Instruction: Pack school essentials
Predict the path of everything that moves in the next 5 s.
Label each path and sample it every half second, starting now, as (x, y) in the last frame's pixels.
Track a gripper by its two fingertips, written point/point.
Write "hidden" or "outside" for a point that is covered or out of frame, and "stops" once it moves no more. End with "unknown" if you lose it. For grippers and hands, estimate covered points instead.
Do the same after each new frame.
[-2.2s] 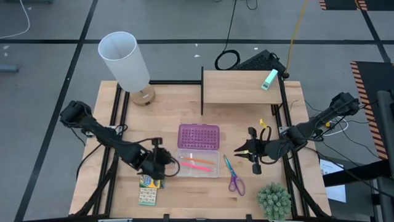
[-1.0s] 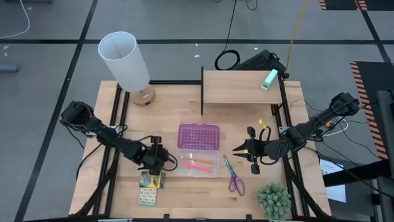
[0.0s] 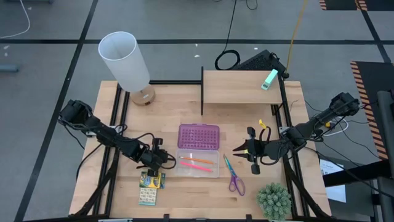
black pen: hidden hidden (158, 156) (161, 156) (167, 157) (174, 159) (183, 160) (187, 160) stops
robot's left gripper: (164, 157)/(164, 159) (164, 157)/(164, 159) (160, 154)/(160, 156) (162, 155)/(162, 157) (170, 156)/(170, 158) (176, 157)/(176, 159) (186, 159)/(186, 162) stops
robot's right gripper: (233, 154)/(233, 151) (233, 154)/(233, 151) (233, 154)/(233, 151) (231, 153)/(231, 150) (217, 154)/(217, 151) (204, 162)/(204, 157) (193, 165)/(194, 155) (194, 162)/(195, 156) (195, 160)/(195, 158) (195, 163)/(195, 156) (195, 163)/(195, 160)

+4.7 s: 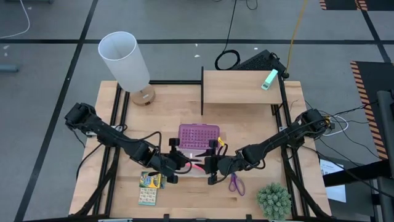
black pen: (188, 160) (189, 161) (190, 162) (190, 162) (191, 160) (191, 159) (193, 159) (195, 162) stops
robot's left gripper: (189, 159)/(189, 161) (189, 159)/(189, 161) (189, 160)/(189, 162) (190, 157)/(189, 165) (189, 155)/(189, 164) (190, 155)/(189, 164) (191, 154)/(190, 163) (191, 156)/(191, 165) (191, 156)/(190, 165) (190, 159)/(190, 169) (171, 180)/(170, 190)
robot's right gripper: (195, 163)/(195, 156) (195, 162)/(195, 160) (197, 162)/(197, 160) (198, 164)/(198, 162) (203, 165)/(203, 164) (202, 159)/(203, 157) (203, 160)/(203, 158) (201, 162)/(202, 158) (204, 166)/(203, 159) (216, 168)/(215, 161) (224, 175)/(223, 167)

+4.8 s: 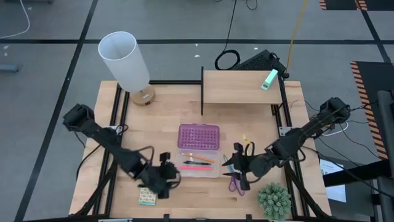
purple-handled scissors: (235, 178) (235, 178) (235, 178) (235, 178) (234, 178) (234, 178) (235, 176) (238, 166) (236, 160) (224, 160) (207, 159)
robot's left gripper: (180, 173)/(179, 182) (165, 185)/(165, 195) (166, 181)/(167, 191) (168, 178)/(169, 188) (168, 179)/(169, 189) (170, 179)/(171, 189) stops
robot's right gripper: (223, 174)/(222, 166) (225, 176)/(224, 168) (236, 171)/(238, 164) (236, 187)/(239, 181) (241, 187)/(244, 181) (241, 183)/(244, 179) (244, 179)/(244, 179) (247, 169)/(248, 169) (247, 163)/(247, 163) (231, 160)/(231, 160) (214, 155)/(214, 154)

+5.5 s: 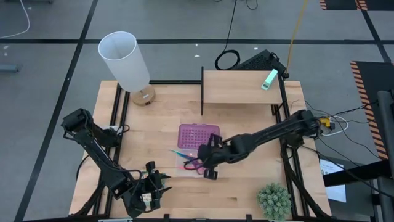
purple-handled scissors: (190, 159) (193, 160) (197, 160) (199, 161) stops
robot's right gripper: (202, 158)/(202, 158) (204, 161)/(204, 161) (208, 160)/(208, 160) (209, 161)/(209, 160) (207, 162)/(208, 161) (206, 165)/(208, 159) (222, 158)/(226, 151) (238, 154)/(245, 148) (241, 155)/(251, 150) (239, 157)/(249, 152) (239, 158)/(249, 153)

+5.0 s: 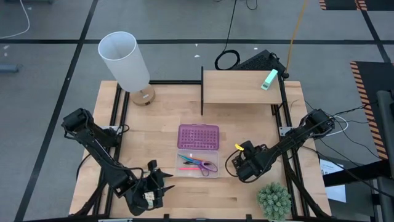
yellow eraser: hidden hidden hidden hidden hidden (220, 154) (218, 152) (213, 152) (210, 155) stops
robot's right gripper: (239, 158)/(249, 153) (240, 158)/(247, 155) (242, 158)/(245, 156) (242, 158)/(245, 156) (236, 158)/(239, 156) (222, 158)/(224, 155) (216, 155)/(217, 152) (211, 155)/(211, 152) (207, 158)/(208, 155) stops

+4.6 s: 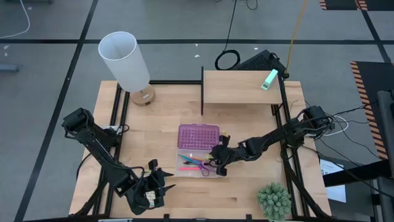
white patterned card pack: (148, 196) (148, 196) (148, 196) (148, 196) (148, 196) (148, 196) (152, 196) (166, 194) (169, 192) (171, 190) (172, 190)
robot's left gripper: (174, 175)/(176, 185) (171, 188)/(171, 198) (163, 211)/(162, 218) (153, 204)/(153, 216) (146, 198)/(147, 206) (142, 199)/(142, 199) (145, 196)/(145, 197) (163, 191)/(163, 191) (167, 185)/(167, 186) (171, 182)/(171, 182) (173, 185)/(173, 185)
robot's right gripper: (208, 158)/(209, 154) (209, 161)/(209, 153) (210, 159)/(210, 151) (211, 161)/(210, 152) (202, 177)/(201, 167) (175, 192)/(173, 183) (170, 190)/(166, 183) (179, 192)/(173, 187) (185, 187)/(179, 182) (183, 189)/(178, 185) (183, 191)/(178, 188)

